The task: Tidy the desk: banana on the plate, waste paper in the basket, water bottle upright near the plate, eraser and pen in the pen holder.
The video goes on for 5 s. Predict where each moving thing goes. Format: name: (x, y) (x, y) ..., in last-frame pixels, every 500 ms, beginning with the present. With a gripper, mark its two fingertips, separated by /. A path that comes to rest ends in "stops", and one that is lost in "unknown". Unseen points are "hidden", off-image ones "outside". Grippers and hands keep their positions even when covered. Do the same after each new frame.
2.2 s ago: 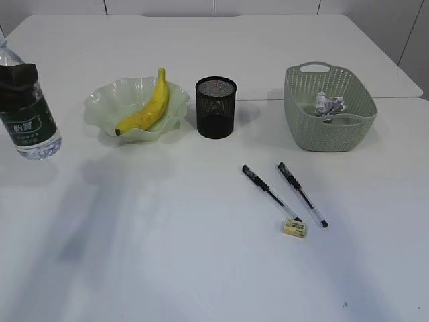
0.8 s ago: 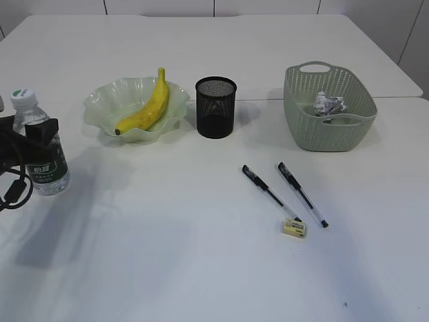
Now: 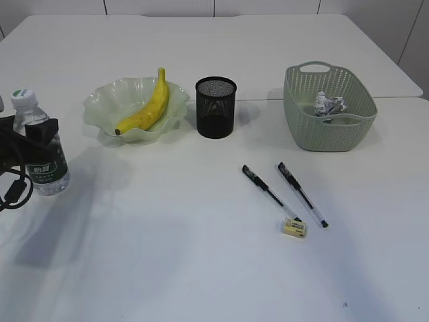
robot's left gripper: (29, 120)/(52, 123) (28, 119)/(51, 122) (27, 119)/(52, 123) (26, 119)/(53, 123) (21, 110)/(52, 114) (18, 103)/(50, 105) (13, 77)/(46, 79) outside/(25, 47) outside outside outside

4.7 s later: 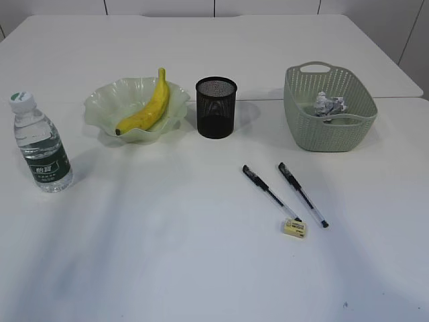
robot's right gripper: outside outside (336, 31)/(349, 26) (302, 112)/(311, 102) (299, 173)/(307, 164) (277, 203)/(285, 196) (289, 207)/(295, 198) (286, 220)/(293, 208) (272, 226)/(277, 212) (277, 220)/(280, 205) (275, 221)/(279, 205)

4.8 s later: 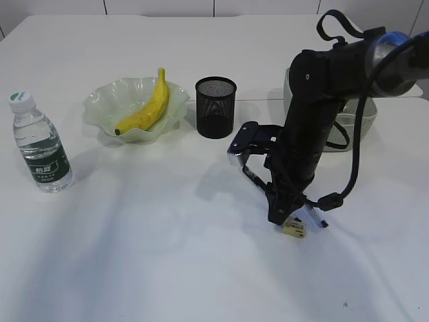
robot's right gripper: (276, 221)/(279, 205) (267, 222)/(271, 207) (264, 228)/(268, 213) (270, 229)/(273, 214) (278, 228)/(281, 213) (288, 233)/(290, 217) (293, 235)/(295, 219) (297, 234)/(298, 218) (294, 232)/(296, 217) (290, 231)/(293, 216) (282, 231)/(285, 216)

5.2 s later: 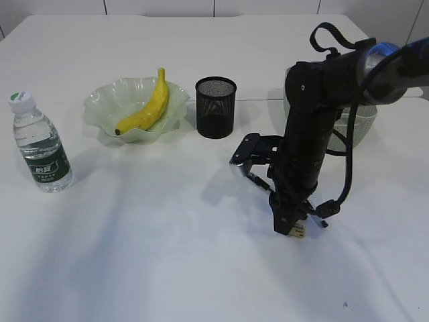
robot's right gripper: (282, 231)/(285, 216) (290, 232)/(292, 216) (291, 235)/(294, 220) (288, 235)/(291, 221) (289, 234)/(292, 219) (288, 232)/(291, 217) (288, 231)/(293, 216) (283, 232)/(289, 218) (282, 232)/(289, 218) (286, 233)/(295, 219) (293, 231)/(300, 216)

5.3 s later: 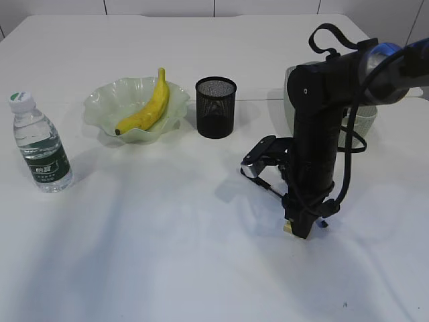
yellow eraser: (294, 228) hidden hidden (295, 229) (284, 215) (266, 189) (262, 183) (252, 164) (237, 132) hidden hidden
robot's right gripper: (300, 234)/(307, 218) (296, 240)/(304, 225) (293, 239)/(301, 224) (294, 234)/(298, 226) (280, 224)/(285, 216) (258, 188)/(264, 182) (257, 188)/(262, 181) (247, 174)/(253, 168) (219, 105)/(226, 100) (208, 58)/(216, 54) (210, 32)/(219, 28)

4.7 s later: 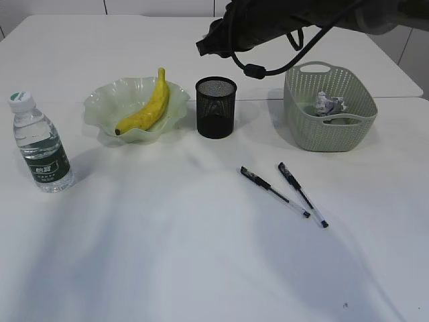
robot's right gripper: (208, 48)/(217, 44) (210, 38)/(219, 34) (211, 66)/(220, 62) (219, 81)/(227, 77) (220, 86)/(228, 82) (222, 84)/(230, 80) (222, 85)/(230, 82) (220, 87)/(229, 84) (218, 89)/(227, 87) (215, 81)/(224, 78) (214, 84)/(222, 82)

